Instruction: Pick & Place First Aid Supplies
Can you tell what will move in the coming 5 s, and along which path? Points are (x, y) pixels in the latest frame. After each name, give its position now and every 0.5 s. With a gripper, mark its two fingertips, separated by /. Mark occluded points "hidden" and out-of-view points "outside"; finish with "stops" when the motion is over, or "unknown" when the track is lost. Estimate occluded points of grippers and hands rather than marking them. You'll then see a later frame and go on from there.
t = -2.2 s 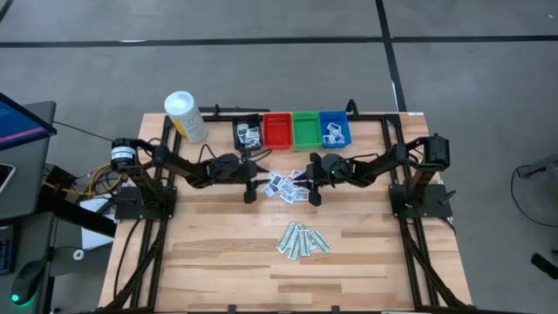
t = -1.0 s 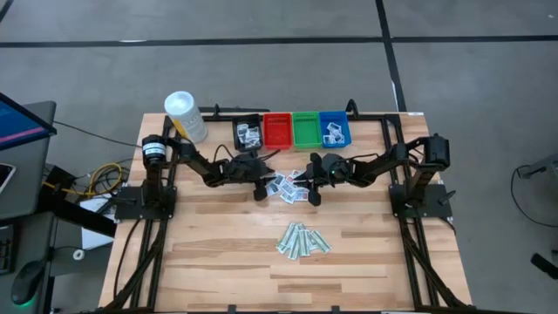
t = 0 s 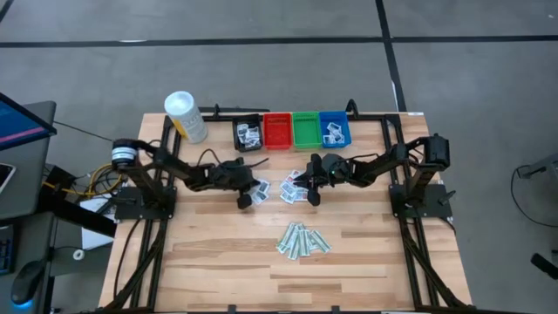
white and blue square packet: (262, 186) (265, 186) (267, 186) (268, 185) (267, 179) (266, 173) (261, 161) (254, 145) (247, 130) (243, 128) (242, 129)
robot's left gripper: (260, 184)/(260, 184) (260, 182)/(260, 185) (258, 177)/(260, 183) (262, 181)/(263, 186) (263, 185)/(263, 185) (264, 180)/(264, 180) (250, 143)/(250, 143) (241, 128)/(241, 128) (240, 126)/(241, 126) (240, 126)/(243, 129) (252, 165)/(253, 170)

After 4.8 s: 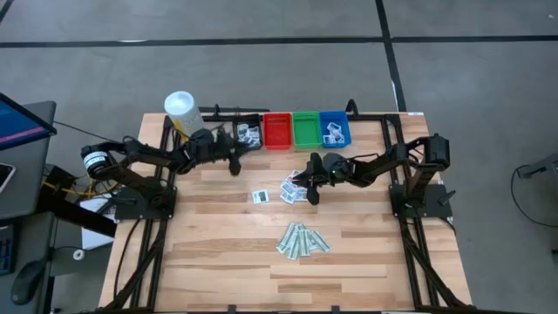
white and blue square packet: (260, 196) (260, 196) (261, 196) (263, 195) (265, 195) (265, 194) (266, 194) (264, 186) (254, 146) (242, 127) (243, 127)
robot's left gripper: (249, 144)/(251, 148) (255, 186)/(254, 193) (256, 187)/(255, 198) (259, 188)/(258, 200) (263, 190)/(262, 200) (264, 193)/(263, 200) (265, 193)/(264, 197) (266, 192)/(266, 193) (249, 141)/(249, 142) (241, 127)/(242, 128) (242, 128)/(244, 130)

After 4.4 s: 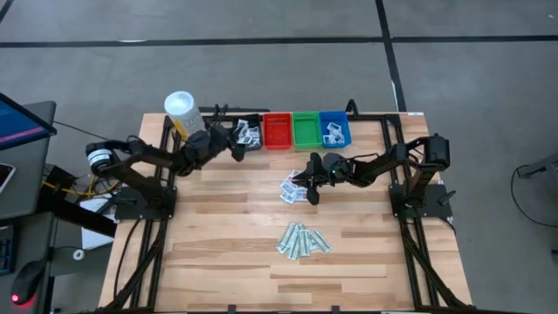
robot's left gripper: (241, 127)/(242, 128) (242, 128)/(244, 130) (242, 127)/(245, 131) (245, 141)/(248, 145) (255, 167)/(256, 172) stops
robot's right gripper: (292, 183)/(292, 180) (292, 183)/(292, 180) (292, 183)/(292, 180) (292, 183)/(292, 180) (292, 183)/(292, 180) (299, 185)/(299, 182) (314, 196)/(314, 193) (309, 197)/(309, 194) stops

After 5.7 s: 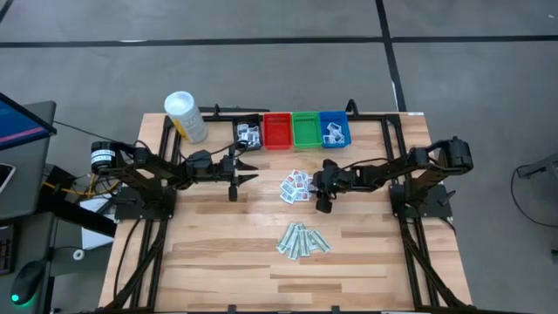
white and red packet: (310, 184) (309, 184) (308, 186) (308, 185) (309, 184) (301, 181) (290, 167) (298, 137) (306, 123) (307, 126) (309, 140)
robot's right gripper: (309, 192)/(310, 185) (309, 197)/(310, 187) (310, 194)/(311, 188) (310, 192)/(310, 188) (310, 190)/(310, 190) (303, 187)/(303, 187) (289, 171)/(289, 171) (300, 140)/(300, 140) (306, 126)/(306, 126) (307, 126)/(307, 126) (303, 137)/(305, 133)

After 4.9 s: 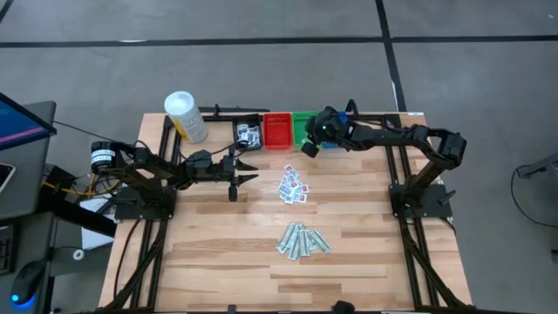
robot's right gripper: (306, 130)/(308, 127) (297, 172)/(297, 168) (290, 195)/(289, 191) (289, 196)/(288, 192) (289, 211)/(288, 207) (289, 210)/(287, 204) (289, 209)/(287, 199) (290, 208)/(288, 199) (288, 211)/(286, 203) stops

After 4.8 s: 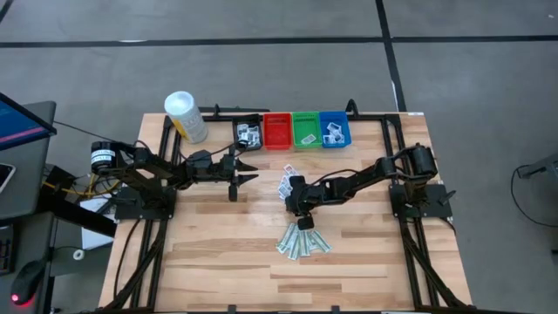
robot's right gripper: (288, 209)/(288, 205) (288, 207)/(288, 206) (288, 206)/(288, 206) (292, 206)/(292, 203) (296, 208)/(295, 198) (297, 211)/(297, 201) (297, 208)/(297, 205) (295, 206)/(295, 206) (297, 196)/(297, 196) (296, 200)/(297, 191) (294, 208)/(295, 193)

